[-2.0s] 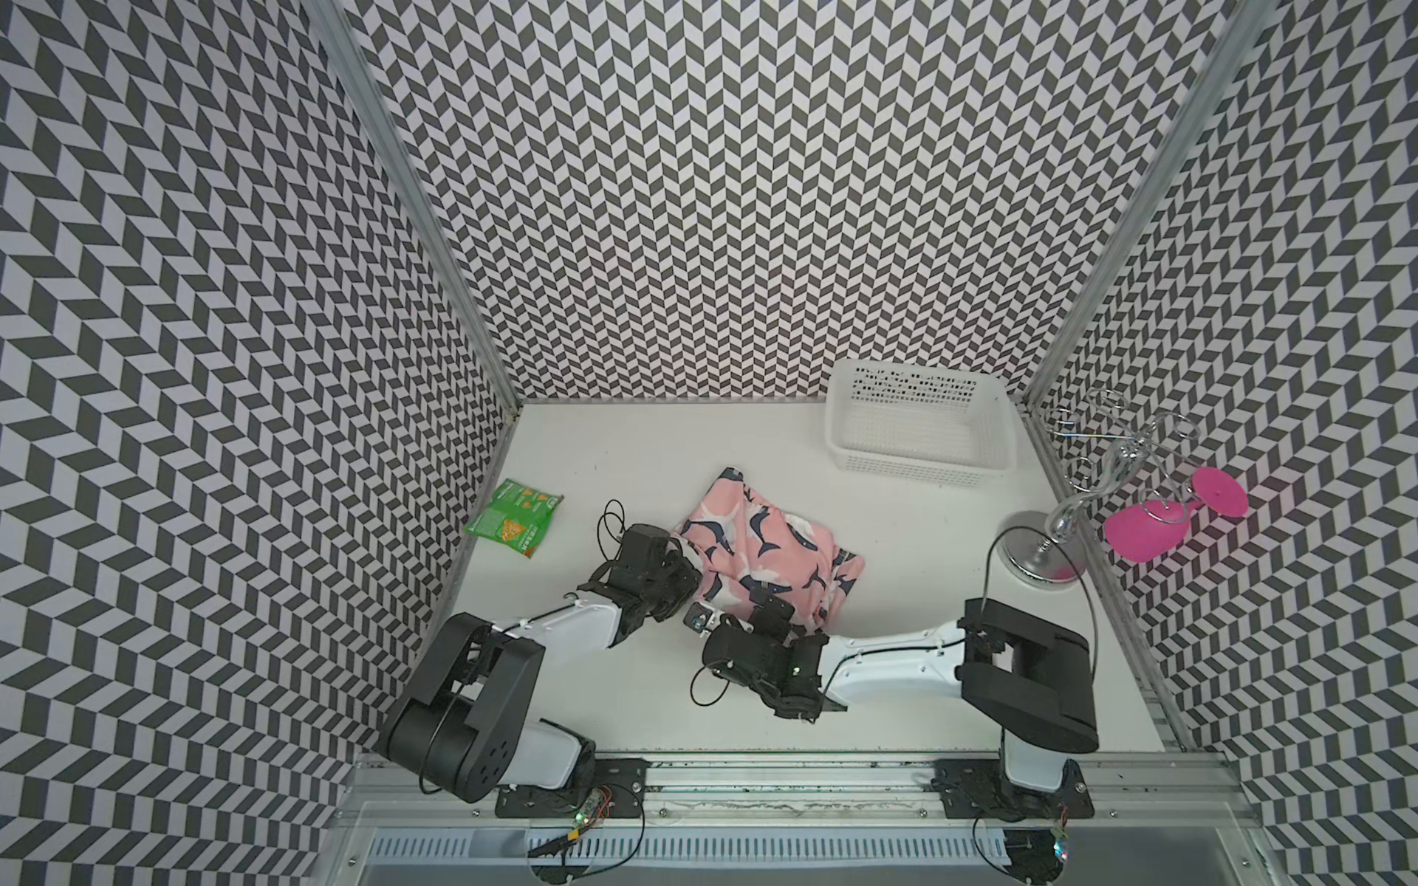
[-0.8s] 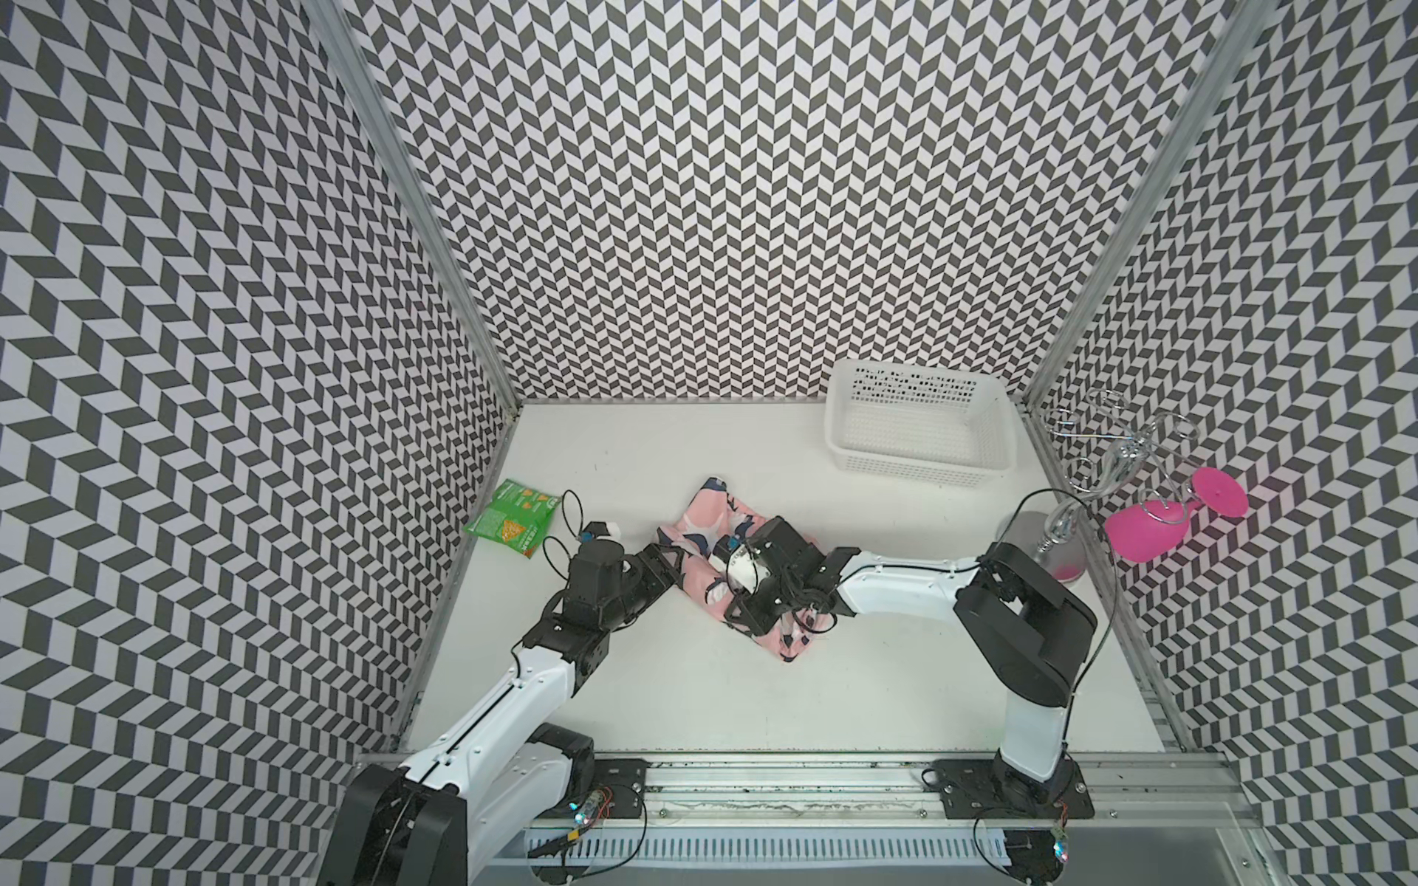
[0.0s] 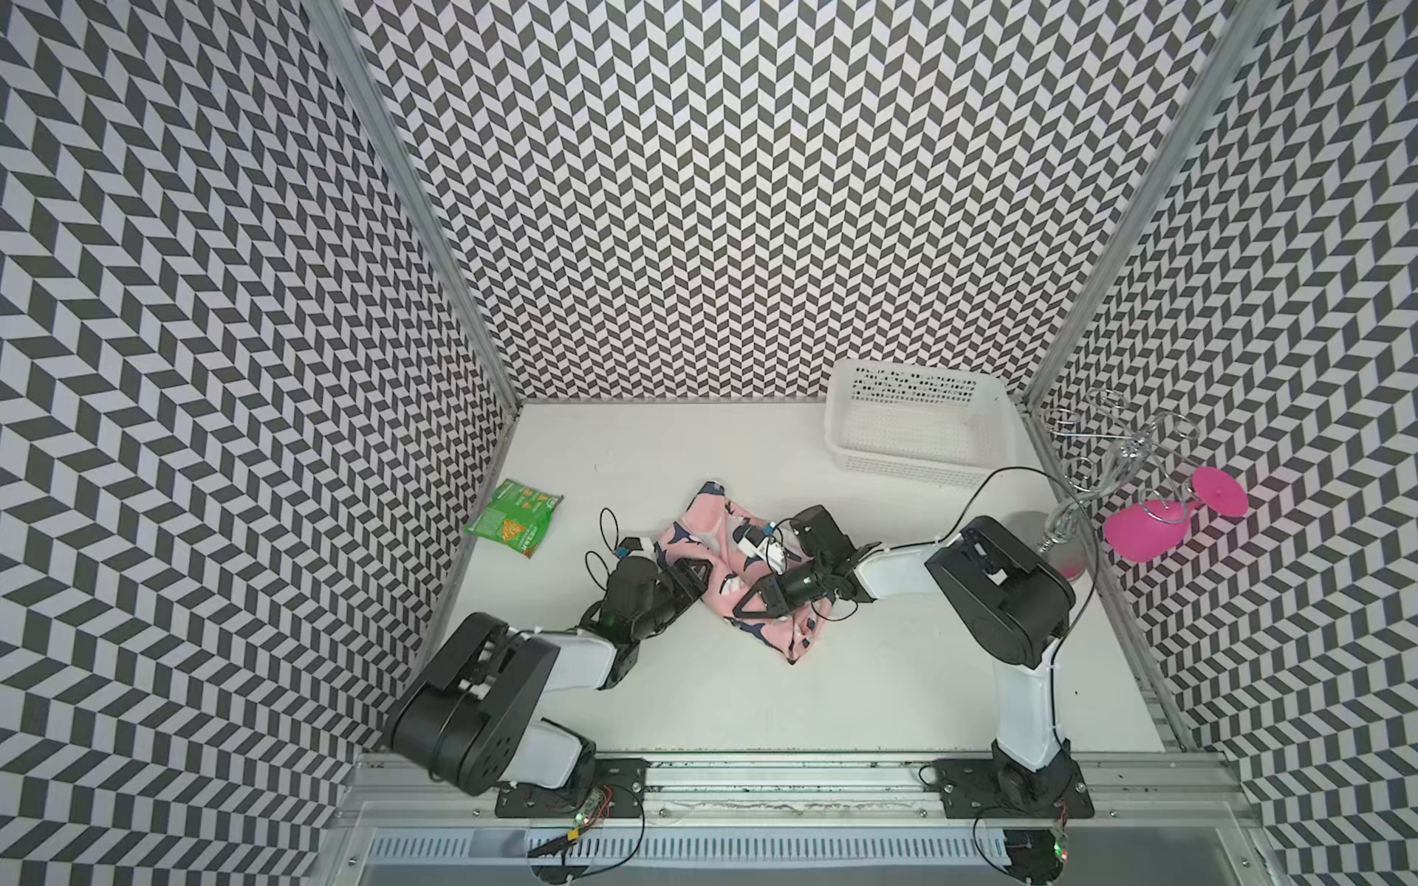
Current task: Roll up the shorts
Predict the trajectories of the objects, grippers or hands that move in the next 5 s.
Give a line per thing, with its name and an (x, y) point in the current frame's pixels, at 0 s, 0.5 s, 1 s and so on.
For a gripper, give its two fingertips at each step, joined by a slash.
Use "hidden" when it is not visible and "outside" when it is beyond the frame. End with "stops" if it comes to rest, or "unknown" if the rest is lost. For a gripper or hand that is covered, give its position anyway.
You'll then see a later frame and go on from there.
robot's left gripper: (688, 586)/(710, 564) (716, 565)/(717, 564) (708, 574)/(711, 571) (705, 578)/(708, 576) (687, 566)/(712, 545) (675, 583)/(701, 564) (701, 578)/(724, 560) (719, 561)/(721, 560) (714, 569)/(717, 566) (712, 574)/(715, 571) (696, 571)/(717, 551)
robot's right gripper: (734, 614)/(737, 614) (736, 612)/(738, 611) (740, 609)/(765, 585) (735, 635)/(759, 599) (745, 612)/(748, 608) (743, 616)/(745, 614) (745, 615)/(747, 615) (748, 608)/(757, 607) (740, 602)/(766, 577) (747, 626)/(764, 595) (746, 608)/(749, 603)

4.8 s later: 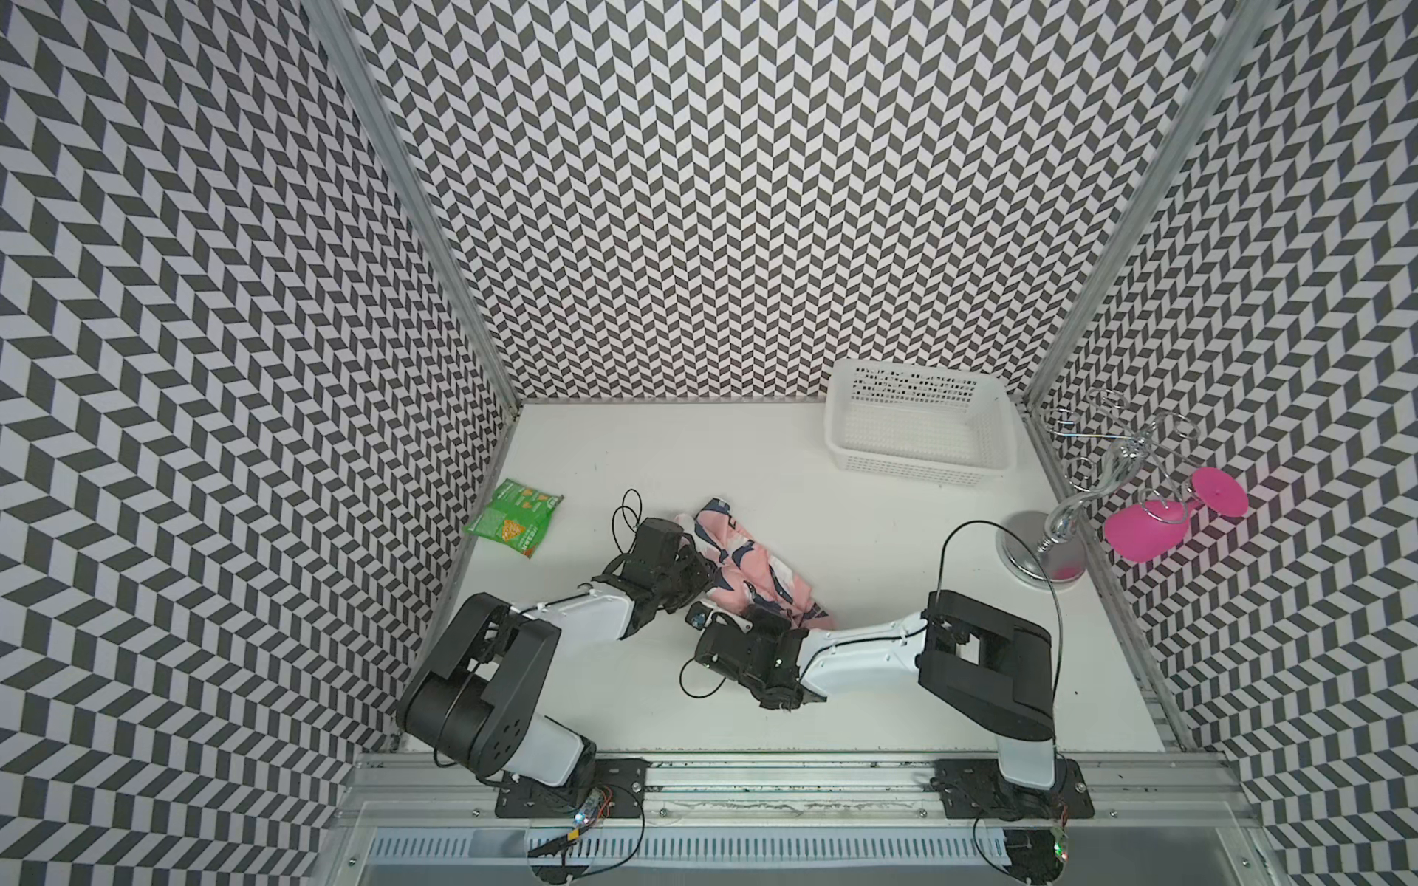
pink patterned shorts: (751, 567) (740, 567) (740, 574) (746, 572) (750, 571) (756, 574) (753, 578) (751, 578) (751, 580) (754, 569) (791, 485)
robot's left gripper: (708, 574)/(717, 567) (670, 553)/(695, 533) (685, 582)/(710, 562) (712, 582)/(734, 561) (737, 565)/(745, 557) (743, 561)/(747, 558) (740, 566)/(744, 563) (738, 568)/(742, 565) (733, 568)/(740, 564) (654, 547)/(682, 523) (658, 574)/(684, 549)
robot's right gripper: (749, 616)/(753, 610) (743, 607)/(746, 603) (749, 605)/(751, 604) (748, 604)/(750, 604) (747, 602)/(749, 601) (773, 584)/(786, 580) (758, 560)/(774, 561) (735, 556)/(743, 559) (737, 554)/(738, 555) (744, 541)/(745, 542) (779, 468)/(780, 469)

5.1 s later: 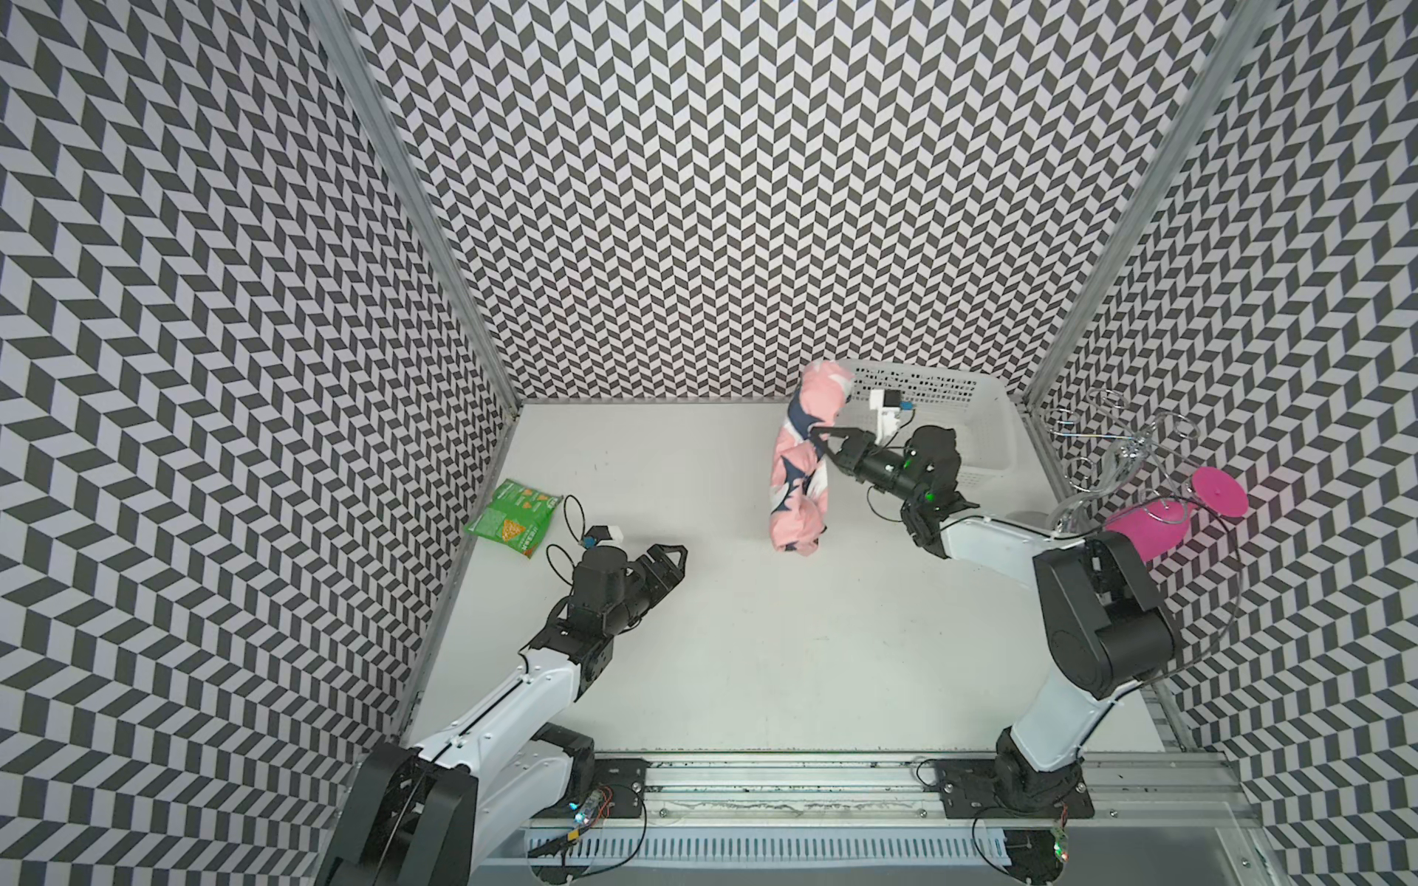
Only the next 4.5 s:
pink patterned shorts: (804, 456) (884, 383) (900, 405) (910, 420) (915, 435) stops
robot's left gripper: (660, 575)/(686, 550) (662, 595)/(685, 571) (661, 606)/(683, 583) (660, 613)/(683, 589) (660, 616)/(683, 592) (658, 615)/(684, 588) (642, 547)/(679, 516) (579, 498)/(635, 480) (555, 515)/(604, 502) (559, 517)/(614, 507)
robot's right gripper: (813, 429)/(814, 431) (903, 370)/(904, 373) (924, 393)/(925, 396) (942, 410)/(942, 413) (936, 415)/(939, 436) (924, 394)/(928, 419) (850, 363)/(879, 389) (936, 486)/(995, 498) (956, 523)/(1016, 535) (942, 508)/(1002, 515)

